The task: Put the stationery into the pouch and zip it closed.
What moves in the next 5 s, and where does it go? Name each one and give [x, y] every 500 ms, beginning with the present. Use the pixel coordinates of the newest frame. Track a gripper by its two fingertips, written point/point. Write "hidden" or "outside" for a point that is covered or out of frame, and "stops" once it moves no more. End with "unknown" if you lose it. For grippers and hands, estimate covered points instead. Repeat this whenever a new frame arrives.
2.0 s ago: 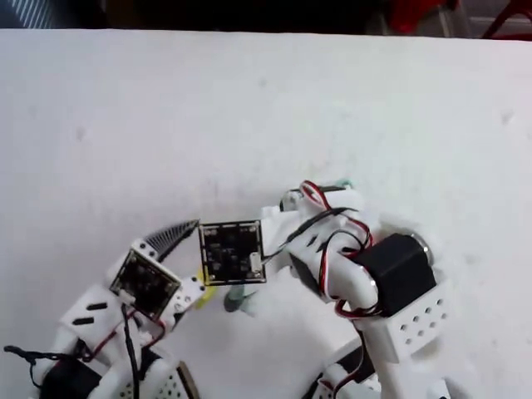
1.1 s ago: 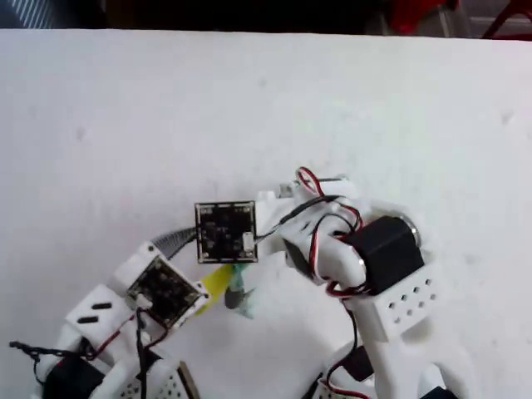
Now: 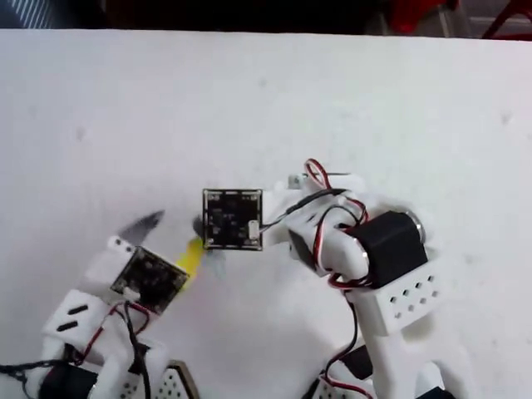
translucent teal zipper pouch: [281, 219] [286, 218] [289, 223] [278, 220] [273, 225] [273, 235] [274, 246] [277, 259] [266, 266] [266, 273] [269, 278]
left gripper: [165, 210]/[200, 236] [120, 205]/[171, 221] [149, 186]/[184, 207] [188, 202]/[221, 233] [201, 207]/[234, 246] [194, 202]/[232, 241] [193, 205]/[232, 246] [209, 235]/[238, 282] [212, 239]/[242, 281] [226, 256]/[253, 302] [231, 244]/[250, 294]
right gripper: [269, 204]/[267, 212] [274, 201]/[273, 209] [274, 204]/[273, 213] [265, 203]/[263, 212] [261, 208]/[259, 217] [259, 216]/[258, 229] [258, 225]/[257, 241] [254, 242]/[253, 258] [245, 251]/[248, 267] [247, 256]/[249, 272] [246, 267]/[251, 282]

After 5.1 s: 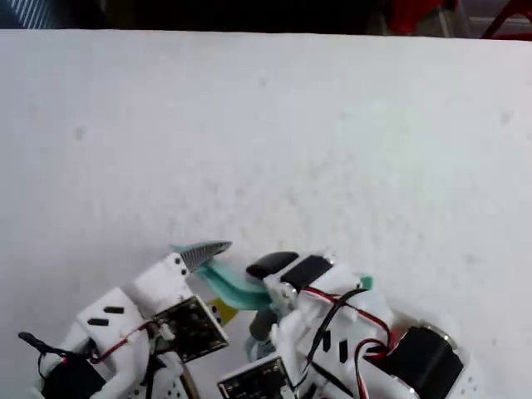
translucent teal zipper pouch: [269, 278] [270, 276] [271, 273] [269, 256] [253, 217] [243, 192] [243, 187] [242, 183] [240, 183] [235, 183] [234, 183]
left gripper: [232, 242]/[249, 293] [237, 244]/[253, 293] [243, 247]/[256, 293] [253, 253]/[258, 269] [235, 224]/[244, 231] [226, 203]/[238, 205] [228, 198]/[240, 199] [229, 193]/[241, 194] [226, 194]/[238, 196] [218, 199]/[230, 203] [217, 199]/[229, 205]
right gripper: [246, 269]/[251, 284] [244, 271]/[249, 285] [242, 272]/[248, 286] [242, 268]/[248, 283] [269, 189]/[271, 243] [293, 154]/[281, 204] [294, 163]/[275, 195] [288, 169]/[263, 186] [261, 162]/[238, 177] [255, 152]/[228, 176] [243, 165]/[224, 176]

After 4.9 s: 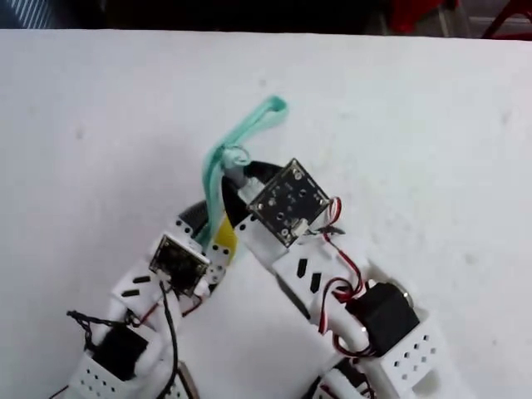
translucent teal zipper pouch: [234, 183] [231, 193] [228, 202] [231, 192] [237, 190] [239, 190] [241, 188] [247, 190] [251, 191] stops
left gripper: [218, 199]/[229, 204] [210, 196]/[230, 205] [204, 193]/[229, 204] [208, 202]/[225, 206] [213, 209]/[228, 210] [214, 209]/[229, 212] [214, 211]/[228, 214] [221, 215]/[234, 219] [226, 219]/[239, 223] stops
right gripper: [244, 164]/[224, 175] [244, 179]/[226, 189] [251, 187]/[233, 198] [256, 170]/[238, 180] [253, 137]/[236, 148] [282, 121]/[269, 131] [353, 96]/[327, 106] [343, 116]/[297, 123] [332, 130]/[273, 136] [322, 124]/[277, 129] [311, 123]/[279, 128]

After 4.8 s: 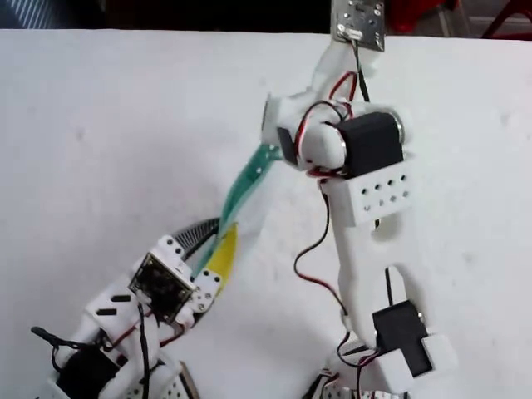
translucent teal zipper pouch: [251, 190] [247, 198] [243, 206] [250, 209] [258, 210] [258, 204] [258, 203] [258, 201] [258, 201] [258, 201] [260, 205]
left gripper: [224, 218]/[237, 222] [221, 217]/[237, 222] [219, 216]/[238, 222] [227, 219]/[245, 226] [235, 221]/[251, 229] stops
right gripper: [316, 121]/[278, 125] [304, 127]/[279, 132] [292, 134]/[280, 140] [297, 128]/[288, 134] [313, 118]/[303, 124] [347, 109]/[338, 115] [352, 107]/[343, 113] [358, 105]/[349, 112] [358, 104]/[349, 111] [357, 104]/[348, 111] [378, 112]/[364, 119]

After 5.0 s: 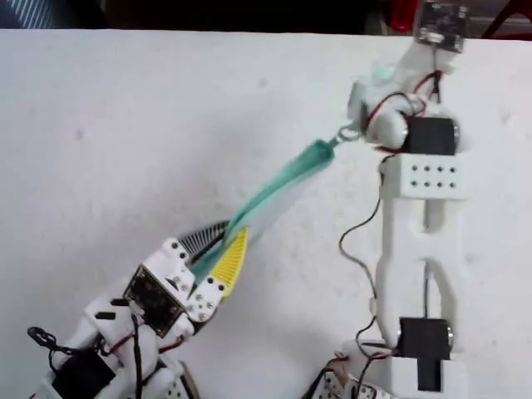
translucent teal zipper pouch: [260, 205] [257, 205] [256, 205] [255, 205] [255, 205] [253, 199] [249, 196] [256, 192] [266, 186] [266, 178] [266, 170]
left gripper: [232, 220]/[249, 227] [230, 221]/[246, 228] [229, 221]/[245, 228] [229, 222]/[245, 229] [228, 222]/[245, 229] [226, 214]/[242, 219] [225, 211]/[241, 216] [222, 213]/[249, 227] [206, 212]/[247, 234] [144, 193]/[187, 196] [81, 174]/[128, 158]
right gripper: [378, 112]/[364, 119] [414, 124]/[382, 120] [391, 138]/[344, 138] [336, 123]/[313, 169] [307, 118]/[302, 189] [306, 149]/[261, 173] [286, 160]/[246, 167] [275, 160]/[252, 164] [278, 156]/[269, 159] [299, 148]/[291, 151] [320, 140]/[312, 144]

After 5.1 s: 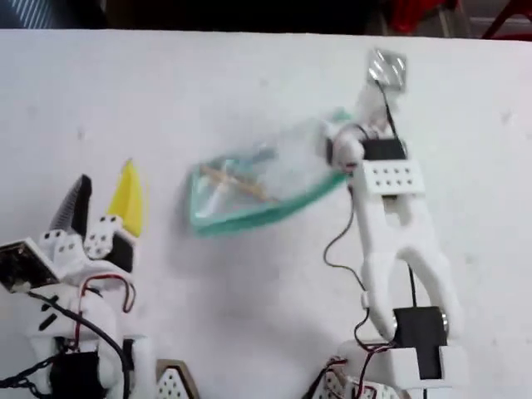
translucent teal zipper pouch: [271, 179] [273, 201] [271, 201] [270, 202] [271, 209] stops
left gripper: [86, 174]/[131, 158] [132, 169]/[178, 164] [132, 169]/[179, 163] [132, 169]/[179, 163] [132, 169]/[179, 163] [131, 164]/[179, 163] [107, 183]/[162, 184] [77, 209]/[140, 211] [54, 233]/[124, 235] [58, 248]/[128, 251] [61, 264]/[131, 266]
right gripper: [343, 154]/[334, 158] [347, 186]/[338, 190] [343, 186]/[335, 190] [343, 187]/[334, 190] [350, 194]/[329, 193] [382, 197]/[348, 192] [422, 195]/[368, 192] [464, 192]/[386, 193] [497, 198]/[400, 204] [498, 241]/[403, 248] [499, 284]/[405, 293]

